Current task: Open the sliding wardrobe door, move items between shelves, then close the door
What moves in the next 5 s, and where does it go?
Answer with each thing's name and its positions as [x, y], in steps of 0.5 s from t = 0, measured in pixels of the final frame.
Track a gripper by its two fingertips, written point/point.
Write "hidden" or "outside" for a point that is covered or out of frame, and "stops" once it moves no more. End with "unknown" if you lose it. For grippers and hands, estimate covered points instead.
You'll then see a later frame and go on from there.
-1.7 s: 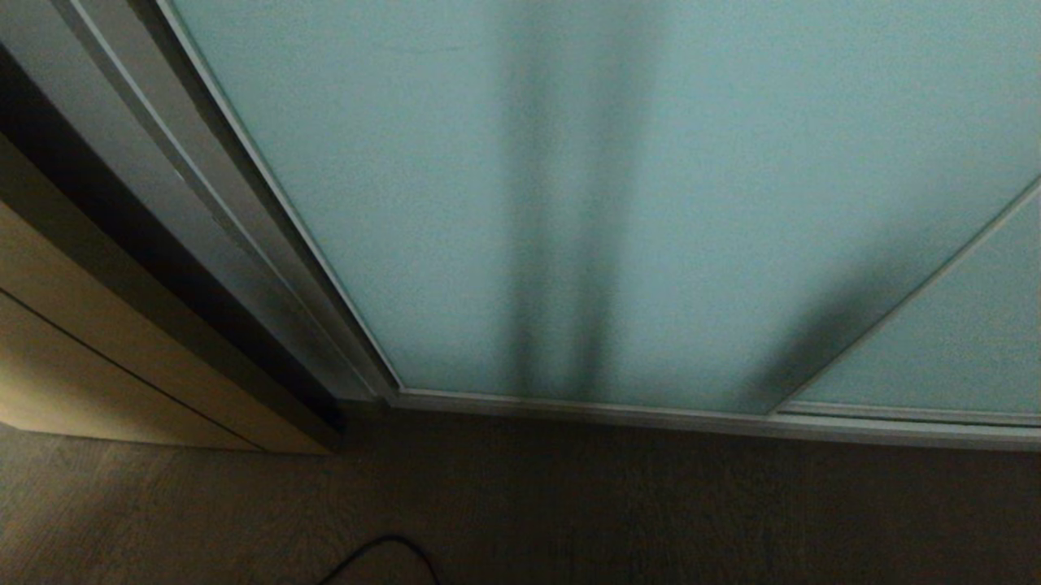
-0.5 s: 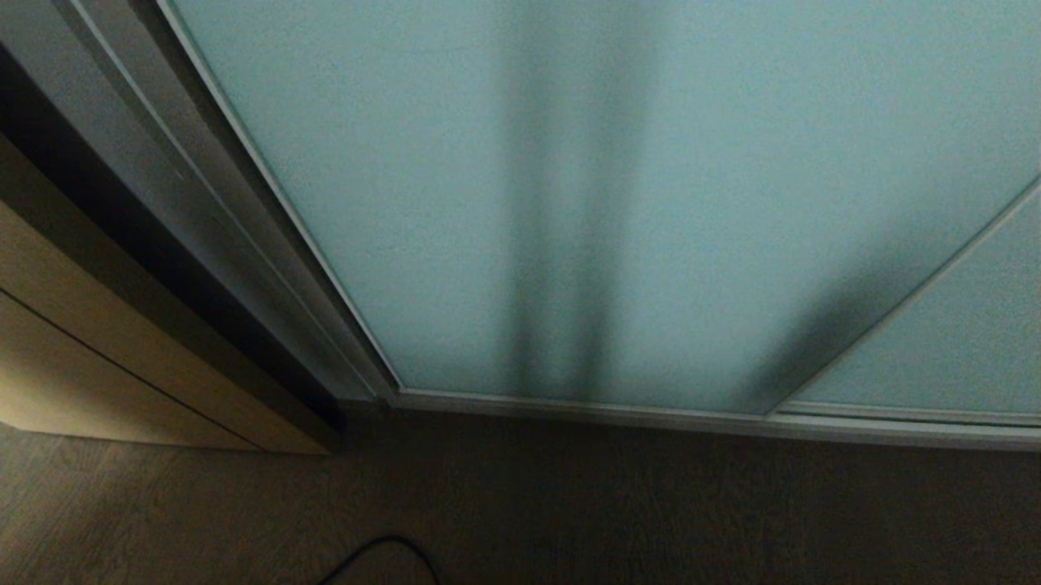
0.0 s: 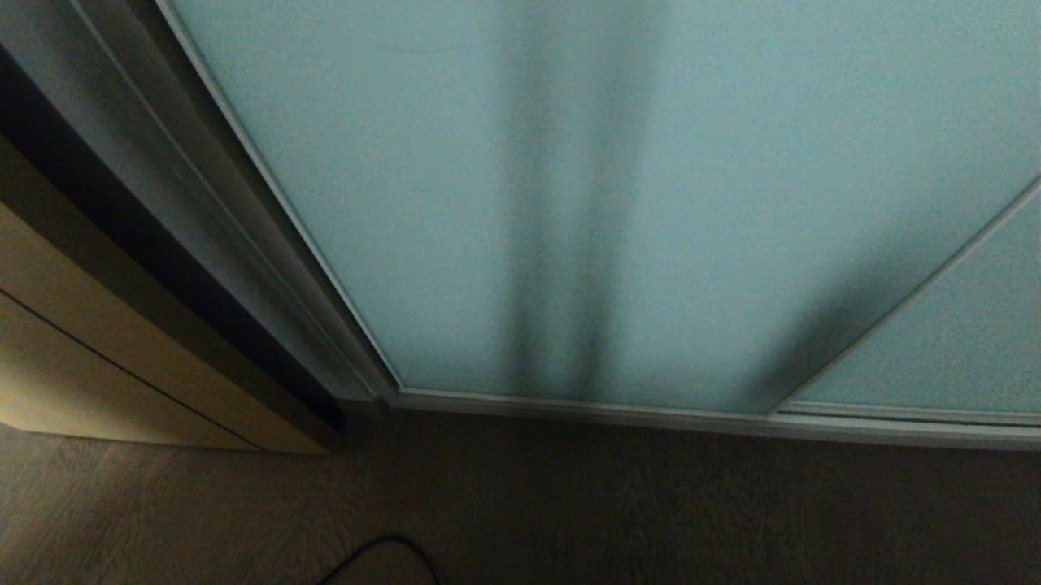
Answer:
pale blue sliding wardrobe door: [623, 179] [623, 179] [623, 179] [623, 179] [623, 179] [623, 179] [623, 179] [625, 180] [658, 186] [702, 194] [741, 199]

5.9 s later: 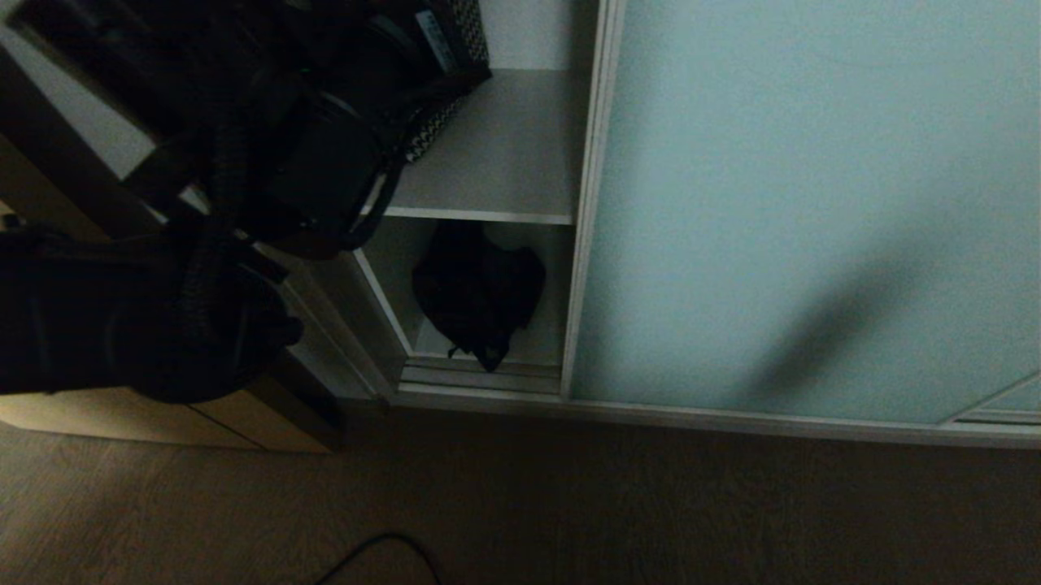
pale blue sliding wardrobe door: [808, 208] [833, 214] [849, 219] [861, 222] [869, 224] stops
left gripper: outside [599, 78]/[589, 88] [646, 92]/[637, 93] [722, 126]/[714, 126] [729, 96]/[718, 95] [604, 24]/[592, 22] [305, 152]/[297, 148] [41, 320]/[32, 310] outside outside outside

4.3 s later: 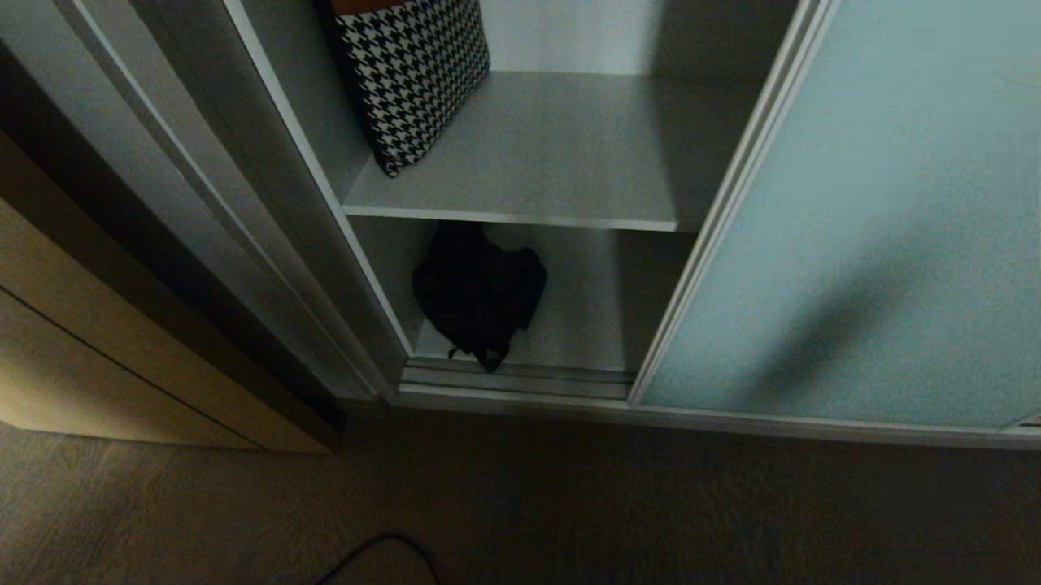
right gripper: outside outside outside outside outside outside outside [1001, 297]/[1012, 274] [823, 201]/[833, 182] [748, 198]/[757, 184] [709, 158]/[717, 144]

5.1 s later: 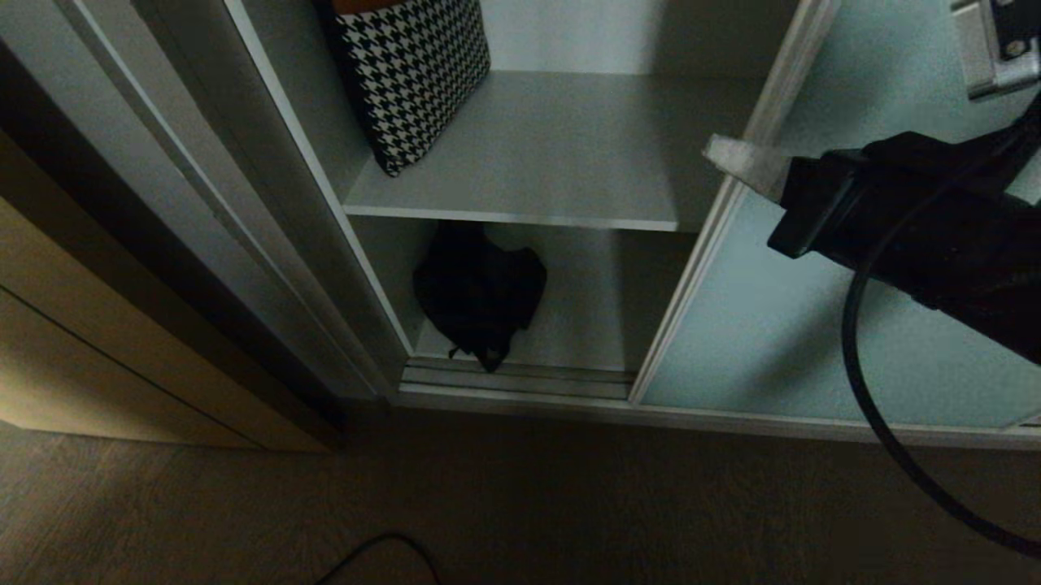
pale blue sliding wardrobe door: [875, 228] [875, 228] [875, 228] [877, 228] [883, 231] [909, 243] [927, 263] [934, 285] [939, 300] [942, 310] [942, 310]
right gripper: [704, 153]/[712, 138] [692, 151]/[698, 138] [698, 145]/[704, 132] [721, 146]/[726, 135] [738, 141]/[743, 130] [790, 135]/[797, 124] [862, 135]/[869, 125] outside outside outside outside

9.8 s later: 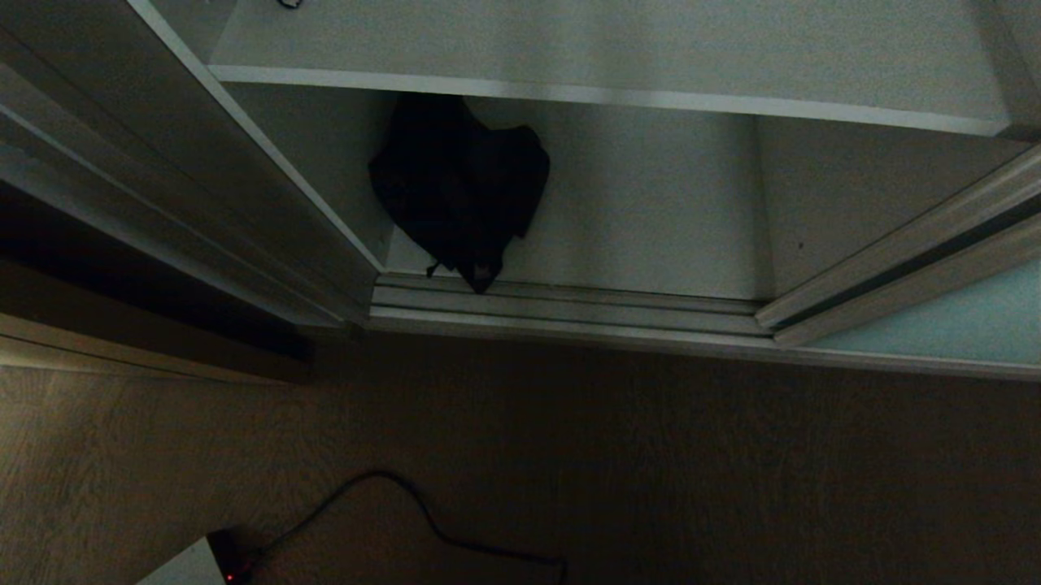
left gripper: outside outside [311, 470]/[307, 460] [362, 397]/[359, 389] [390, 362]/[387, 354] [413, 318]/[410, 312] [427, 297]/[423, 291] [440, 277]/[436, 271] [454, 257]/[449, 252] [452, 262]/[448, 257] [456, 272]/[447, 263]

